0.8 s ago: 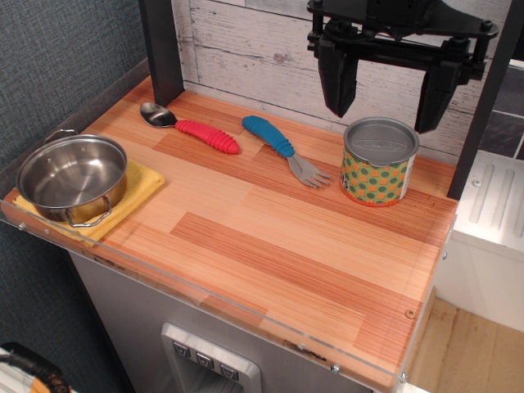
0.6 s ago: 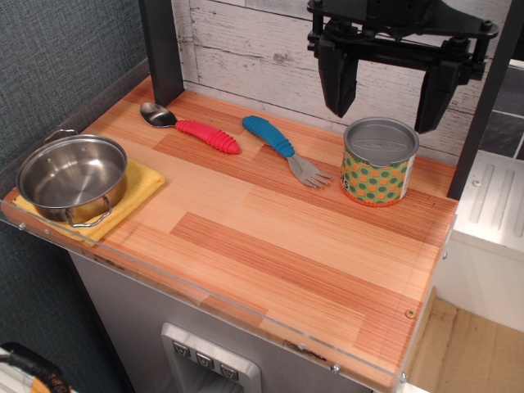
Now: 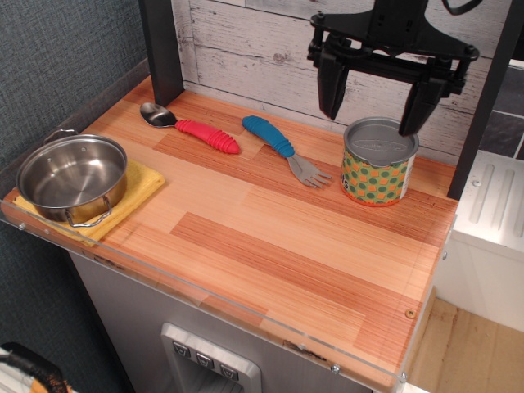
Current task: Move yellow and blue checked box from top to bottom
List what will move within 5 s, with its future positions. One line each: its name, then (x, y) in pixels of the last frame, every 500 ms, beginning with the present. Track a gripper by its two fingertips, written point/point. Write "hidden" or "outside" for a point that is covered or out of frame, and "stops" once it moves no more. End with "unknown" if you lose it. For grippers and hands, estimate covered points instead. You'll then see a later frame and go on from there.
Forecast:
yellow and green patterned can: (378, 162) (378, 162) (378, 162) (378, 162) (378, 162) (373, 170) (363, 182) (366, 205) (364, 234) (369, 267) (368, 293)
black robot gripper: (331, 119)/(405, 136) (332, 103)/(396, 120) (344, 99)/(401, 115) (361, 104)/(418, 119) (364, 117)/(422, 133) (353, 135)/(411, 153) (346, 141)/(405, 161) (345, 166)/(408, 187) (340, 192)/(407, 215) (342, 221)/(413, 244) (341, 244)/(416, 272)

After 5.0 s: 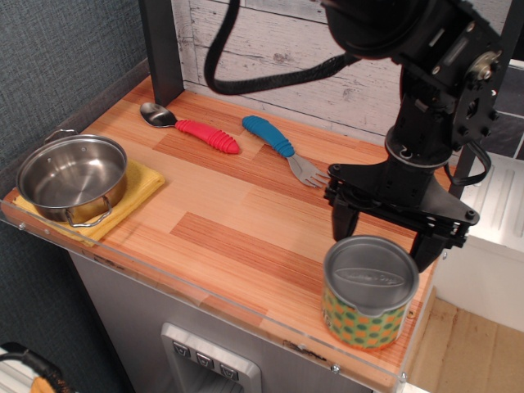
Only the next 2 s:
black robot gripper: (341, 244)/(416, 272) (332, 195)/(404, 219) (300, 158)/(368, 176) (256, 121)/(322, 135) (197, 131)/(262, 144)

